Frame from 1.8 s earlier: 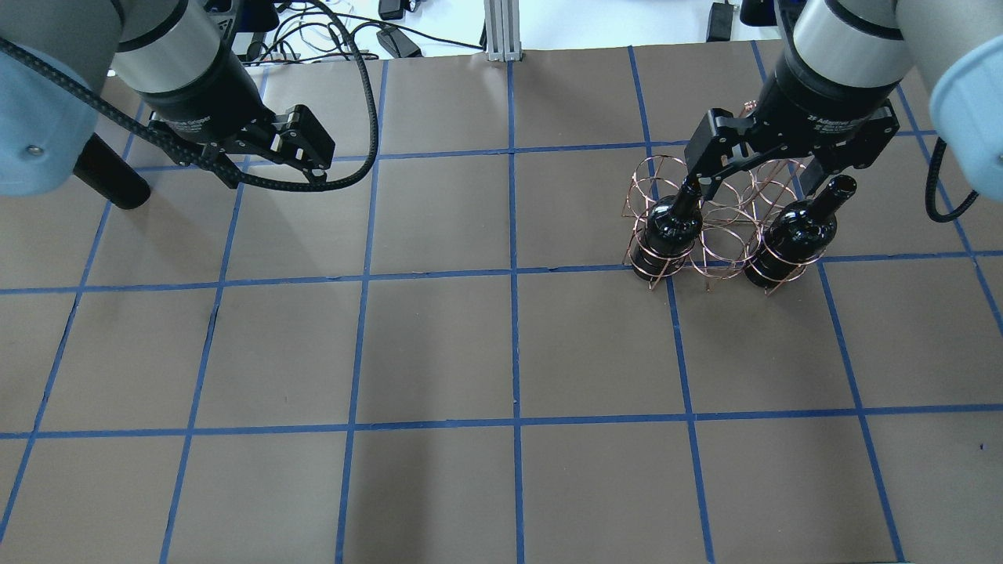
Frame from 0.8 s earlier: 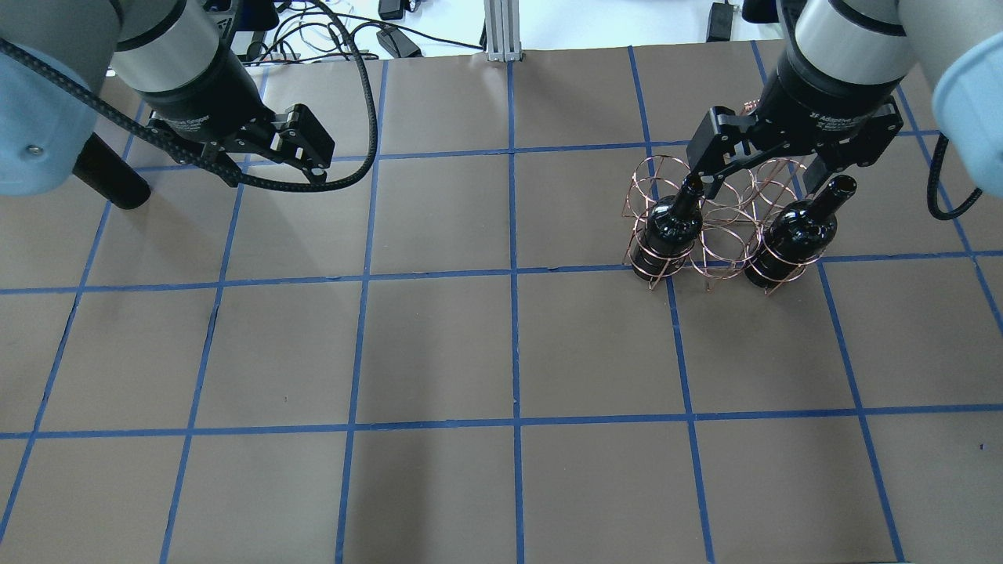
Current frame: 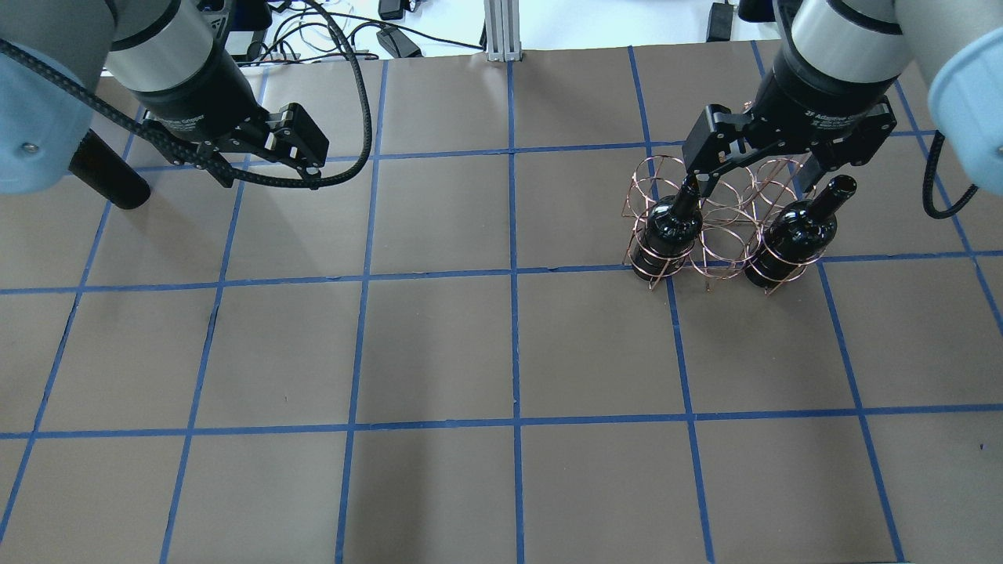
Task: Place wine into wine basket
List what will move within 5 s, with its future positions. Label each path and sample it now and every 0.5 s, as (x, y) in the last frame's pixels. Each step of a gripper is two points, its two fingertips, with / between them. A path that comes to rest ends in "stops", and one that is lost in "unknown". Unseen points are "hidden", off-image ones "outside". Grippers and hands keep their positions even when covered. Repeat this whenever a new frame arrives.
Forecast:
robot's left gripper: (235, 182)/(315, 185) (187, 177)/(265, 174) (110, 151)/(186, 151) (13, 112)/(86, 113) outside/(33, 101) outside/(18, 106) outside/(31, 101) outside/(46, 98) (6, 107)/(57, 101) (15, 111)/(56, 107) (26, 110)/(46, 109)

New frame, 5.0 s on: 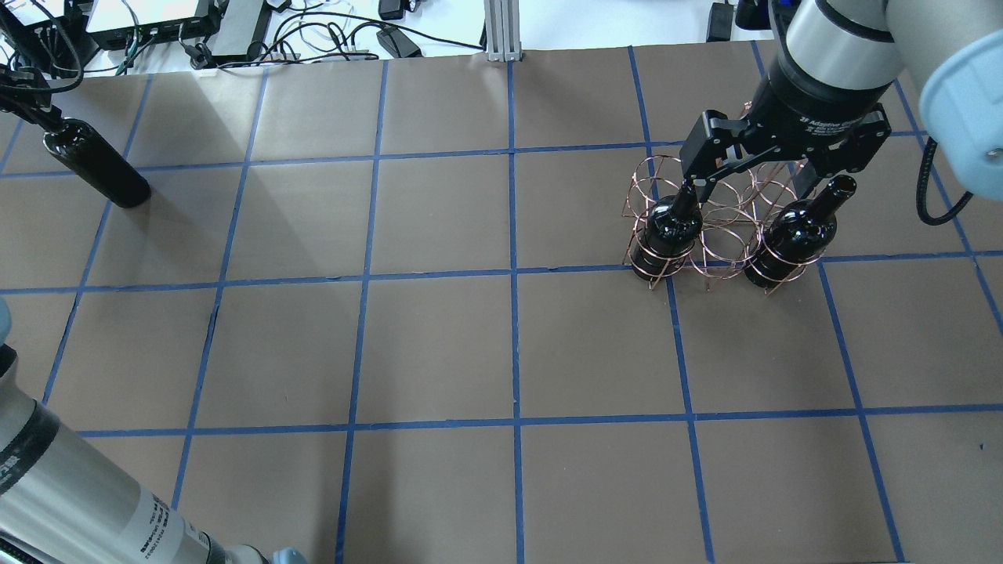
dark wine bottle: (89, 157) (122, 144) (227, 149) (330, 185) (377, 219) (376, 244) (368, 264) (368, 268) stops
robot's left gripper: (26, 110)/(46, 109) (57, 87)/(78, 86) (174, 92)/(196, 89) (293, 141)/(315, 137) (350, 188)/(373, 186) (337, 219)/(361, 218) (340, 228)/(363, 227) (335, 230)/(369, 229) (291, 197)/(366, 193) (197, 137)/(276, 120) (90, 133)/(167, 111)
robot's right gripper: (703, 200)/(794, 198) (704, 199)/(794, 197) (704, 200)/(794, 198) (705, 200)/(795, 198) (705, 199)/(795, 197) (706, 201)/(797, 199) (709, 202)/(800, 199) (708, 200)/(799, 197) (693, 197)/(784, 202) (623, 197)/(711, 207) (514, 218)/(598, 229)

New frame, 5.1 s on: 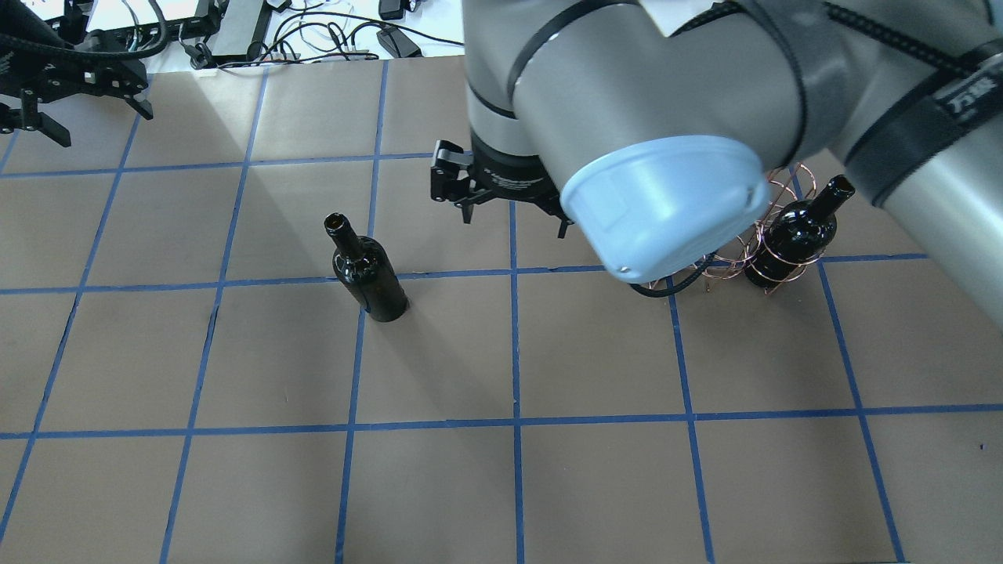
robot's left gripper: (68, 136)/(145, 112) (19, 158)/(101, 134) outside/(79, 154) outside/(83, 158) (3, 187)/(87, 164) (5, 188)/(88, 165) (6, 188)/(90, 164) stops
robot's right gripper: (481, 219)/(565, 233) (349, 241)/(425, 264) (306, 255)/(377, 272) (314, 244)/(381, 253) (322, 239)/(384, 244) (332, 240)/(383, 243) (337, 234)/(378, 238) (339, 234)/(375, 237) (343, 235)/(369, 237) (342, 223)/(367, 225) (409, 203)/(436, 205)

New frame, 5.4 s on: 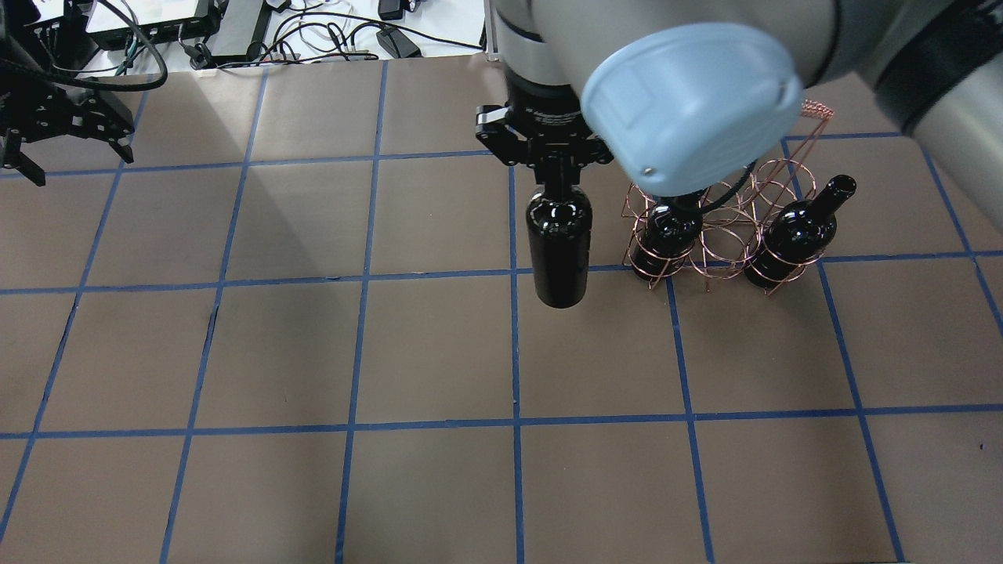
dark wine bottle: (558, 237) (679, 227) (771, 216) (793, 202) (779, 190) (766, 184) (764, 182) (762, 181) (759, 184) (755, 189) (751, 194)
robot's left gripper: (41, 176)/(124, 156) (131, 159)/(213, 150) (202, 170)/(282, 169) (219, 201)/(299, 201) (222, 206)/(303, 204) (228, 210)/(307, 208) stops
robot's right gripper: (539, 180)/(569, 181) (667, 167)/(701, 164) (784, 150)/(819, 144) (803, 136)/(836, 131) (788, 132)/(819, 126) (778, 132)/(807, 124) (779, 129)/(807, 122) (778, 130)/(806, 121) (773, 138)/(800, 130) (768, 141)/(794, 133) (764, 143)/(790, 135)

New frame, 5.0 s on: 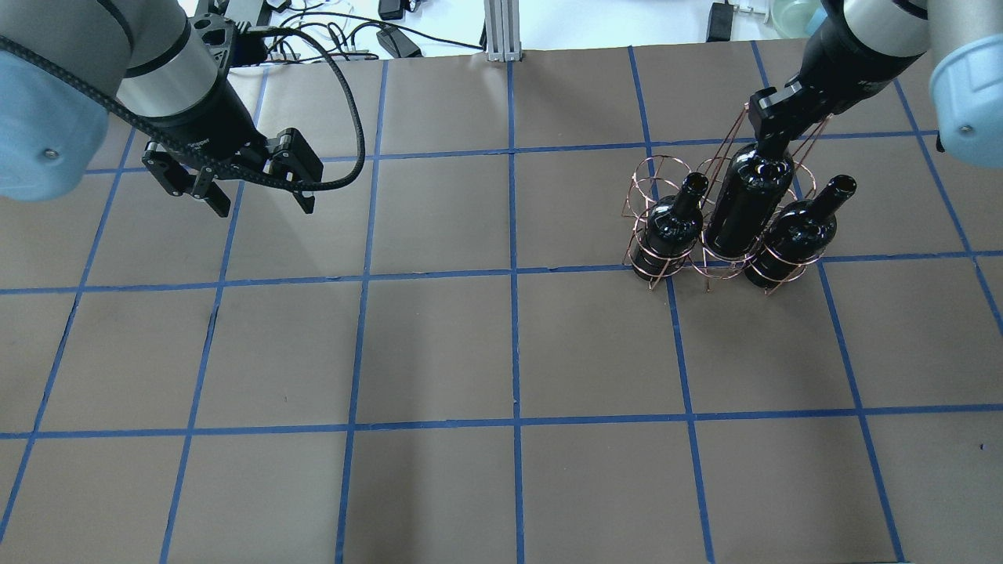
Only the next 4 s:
dark wine bottle: (751, 194) (747, 199) (743, 209) (738, 216) (736, 221) (733, 227) stops
robot's right gripper: (764, 143)/(790, 135) (760, 147)/(786, 140) (754, 160)/(778, 152) (747, 168)/(771, 160) (744, 174)/(767, 166) (742, 184)/(765, 177) (736, 186)/(770, 175) (739, 150)/(813, 133) (698, 168)/(785, 158)

